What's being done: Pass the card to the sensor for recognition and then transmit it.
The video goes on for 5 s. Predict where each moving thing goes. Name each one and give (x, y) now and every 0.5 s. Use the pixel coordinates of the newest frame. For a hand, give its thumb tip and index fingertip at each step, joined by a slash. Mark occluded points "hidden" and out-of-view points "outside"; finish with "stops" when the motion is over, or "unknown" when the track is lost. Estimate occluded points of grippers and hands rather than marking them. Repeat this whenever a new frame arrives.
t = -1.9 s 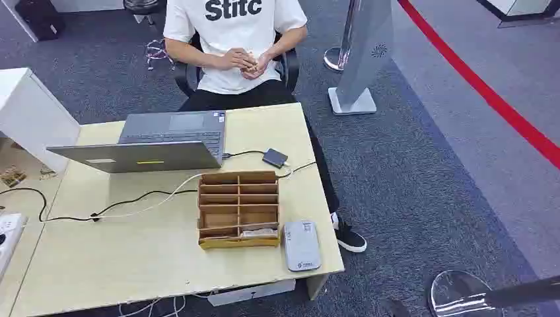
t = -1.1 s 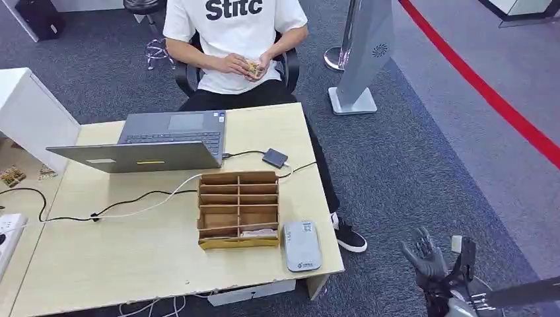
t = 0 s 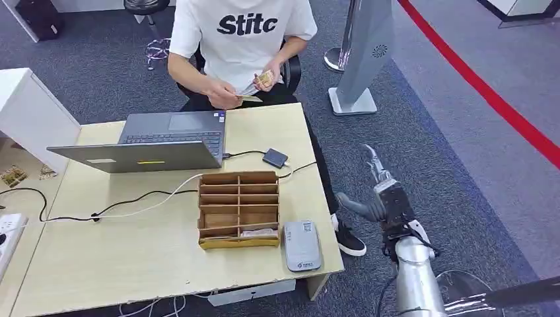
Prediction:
gold patterned card: (249, 98) (289, 133) hidden (277, 87) (286, 142) (296, 187) (304, 201) (305, 210) (306, 216) (307, 217) (297, 198)
robot hand: (338, 194)/(365, 144) (301, 162)/(322, 109) (278, 121)/(292, 82) (278, 95)/(282, 77) (287, 148)/(288, 134) (297, 191)/(297, 179) (305, 205)/(305, 193) (306, 215)/(304, 204) (306, 222)/(304, 210) (307, 222)/(304, 211) (298, 203)/(294, 193)
human hand on the left: (238, 94)/(242, 100) (274, 131)/(281, 147) (268, 112)/(267, 123) (267, 85)/(270, 93) (226, 98)/(224, 109) (214, 92)/(210, 104) (241, 58)/(241, 69) (237, 66)/(241, 76) (235, 66)/(242, 76) (236, 71)/(242, 83) (239, 71)/(242, 86)
human hand on the right: (266, 75)/(256, 82) (268, 75)/(257, 82) (269, 74)/(258, 81) (271, 71)/(261, 80) (265, 74)/(255, 80) (254, 69)/(247, 80) (236, 50)/(236, 76) (237, 64)/(233, 84) (237, 63)/(235, 82) (235, 69)/(237, 88) (240, 71)/(240, 89)

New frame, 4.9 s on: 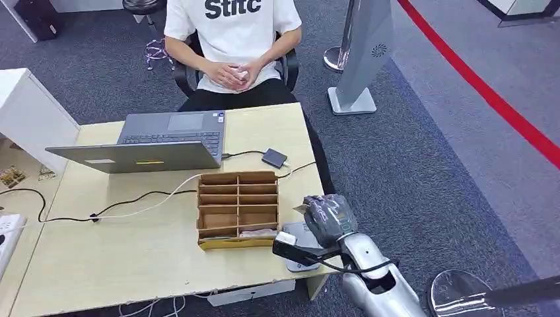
gold patterned card: (307, 208) (232, 134) (219, 115) (233, 92) (238, 79) (238, 79) (252, 83) (258, 225) hidden hidden hidden
robot hand: (308, 213)/(304, 203) (232, 140)/(226, 127) (221, 124)/(213, 108) (198, 156)/(170, 117) (198, 229)/(160, 178) (206, 262)/(168, 214) (200, 261)/(163, 214) (189, 266)/(152, 219) (211, 253)/(180, 209) (232, 240)/(207, 198) (247, 242)/(223, 201)
human hand on the left: (239, 67)/(243, 82) (240, 94)/(234, 108) (220, 102)/(220, 116) (232, 89)/(234, 98) (240, 74)/(238, 84) (235, 75)/(234, 83) (247, 77)/(248, 85) (265, 212)/(271, 221) (262, 154)/(265, 163) (259, 96)/(260, 105) (255, 72)/(254, 81)
human hand on the right: (238, 69)/(239, 88) (254, 83)/(245, 90) (257, 83)/(252, 92) (254, 81)/(247, 90) (244, 75)/(236, 84) (246, 74)/(240, 81) (275, 88)/(270, 95) (280, 93)/(273, 100) (270, 85)/(261, 94) (260, 77)/(250, 89) (252, 72)/(242, 86)

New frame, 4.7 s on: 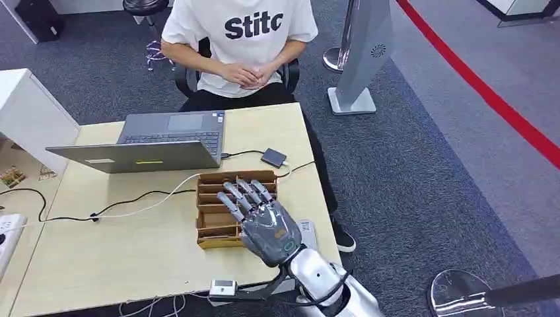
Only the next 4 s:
gold patterned card: hidden hidden hidden hidden (259, 227) (267, 225) (267, 225) (220, 173) (186, 137)
robot hand: (241, 235)/(218, 194) (252, 247)/(227, 206) (263, 259)/(236, 217) (265, 263)/(240, 222) (263, 240)/(254, 229) (265, 232)/(257, 220) (265, 232)/(257, 219) (220, 173)/(216, 156) (186, 138)/(183, 118)
human hand on the left: (258, 73)/(257, 81) (252, 71)/(252, 81) (246, 69)/(247, 80) (247, 68)/(246, 79) (246, 68)/(246, 79) (245, 67)/(246, 75) (236, 89)/(232, 100) (228, 134)/(211, 166) (195, 164)/(175, 174)
human hand on the right: (255, 74)/(245, 87) (250, 71)/(241, 86) (244, 69)/(236, 86) (243, 67)/(235, 85) (243, 67)/(235, 85) (246, 70)/(235, 83) (253, 81)/(248, 87) (258, 85)/(251, 92) (258, 85)/(250, 93)

